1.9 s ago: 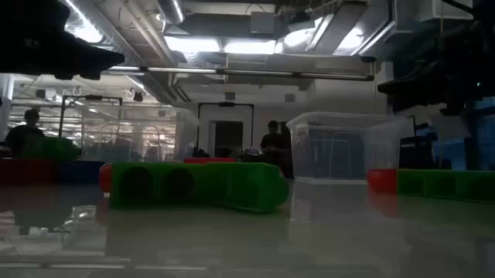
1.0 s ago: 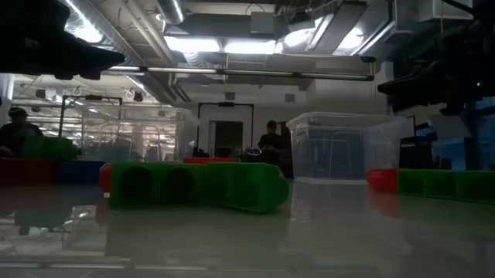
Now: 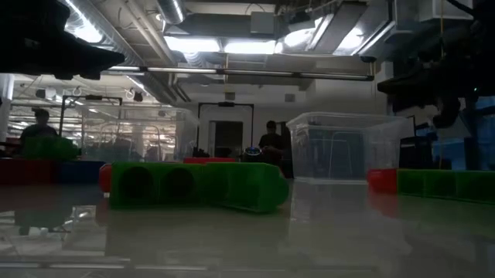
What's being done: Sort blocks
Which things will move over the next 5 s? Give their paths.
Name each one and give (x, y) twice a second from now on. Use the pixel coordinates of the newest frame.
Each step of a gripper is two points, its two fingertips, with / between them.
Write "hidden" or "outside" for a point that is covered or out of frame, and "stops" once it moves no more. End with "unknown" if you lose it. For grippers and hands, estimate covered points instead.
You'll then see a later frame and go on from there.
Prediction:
small red block: (383, 178) (383, 178) (383, 178) (383, 178) (383, 178) (383, 178) (381, 178) (373, 178) (365, 178) (362, 178) (360, 175)
robot's left gripper: (122, 59)/(122, 59) (123, 29)/(123, 29) (125, 21)/(125, 21) stops
robot's right gripper: (378, 93)/(377, 92) (378, 75)/(378, 74) (366, 55)/(366, 55) (342, 66)/(341, 65) (348, 104)/(342, 107) (379, 142)/(369, 153) (379, 158)/(379, 162) (373, 175)/(377, 178) (371, 189)/(369, 187) (365, 188)/(353, 182) (370, 188)/(362, 186)

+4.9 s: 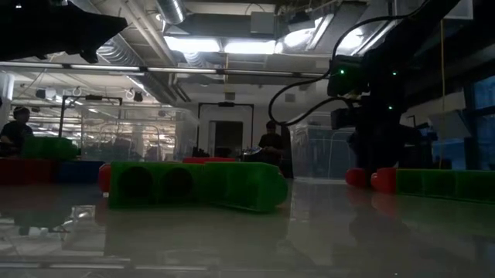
small red block: (362, 178) (353, 163) (325, 94) (332, 93) (332, 171) stops
robot's right gripper: (371, 189)/(361, 185) (359, 167)/(352, 166) (329, 99)/(325, 98) (332, 99)/(331, 96) (335, 101)/(334, 94) (331, 85)/(319, 82) (370, 112)/(343, 110) (407, 152)/(373, 151) (405, 177)/(374, 169) (398, 184)/(374, 176) (394, 194)/(379, 188)

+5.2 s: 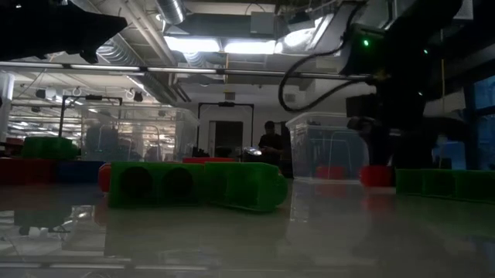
small red block: (381, 176) (351, 118) (336, 99) (333, 99) (336, 117) (347, 171) stops
robot's right gripper: (389, 184)/(373, 178) (352, 123)/(341, 119) (331, 94)/(326, 91) (336, 103)/(333, 100) (338, 106)/(334, 101) (353, 96)/(344, 95) (396, 105)/(376, 111) (442, 135)/(424, 141) (481, 157)/(468, 159) (491, 178)/(478, 177) outside/(482, 194)

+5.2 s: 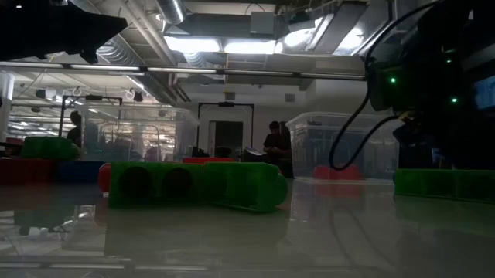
robot's right gripper: (493, 197)/(478, 193) (463, 159)/(450, 163) (469, 172)/(462, 177) (461, 186)/(455, 186) (457, 188)/(451, 187) (464, 178)/(456, 175) (464, 185)/(456, 180) (446, 168)/(437, 166) (466, 167)/(455, 164) (466, 167)/(450, 163) (487, 184)/(467, 178)

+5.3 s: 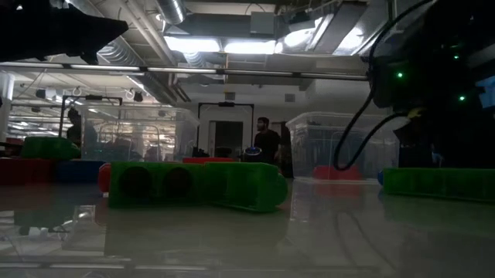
small red block: hidden hidden (401, 125) (353, 90) (342, 90) (340, 91) (342, 146) (344, 172) stops
robot's right gripper: outside/(477, 194) (483, 190)/(470, 187) (408, 127)/(397, 129) (352, 92)/(347, 91) (339, 98)/(338, 96) (342, 100)/(341, 98) (345, 109)/(344, 103) (324, 80)/(316, 78) (279, 97)/(264, 95) (257, 157)/(244, 152) (297, 170)/(278, 160)

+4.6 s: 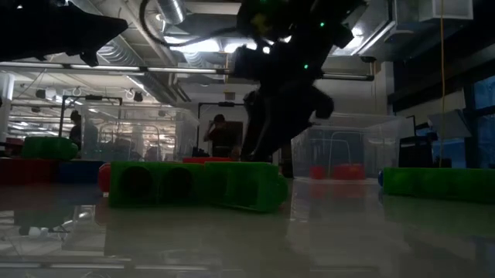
red block: hidden (282, 175) (299, 177) (297, 173) (304, 149) (321, 111) (326, 114) (328, 164) (322, 168) stops
robot's left gripper: (126, 25)/(126, 24) (128, 31)/(128, 31) stops
robot's right gripper: (255, 164)/(243, 157) (299, 164)/(282, 154) (298, 181)/(290, 174) (298, 192)/(293, 187) (309, 155)/(302, 150) (322, 112)/(319, 108) (326, 110)/(327, 105) (314, 110)/(315, 107) (273, 102)/(268, 102) (256, 150)/(252, 147) (278, 175)/(270, 165)

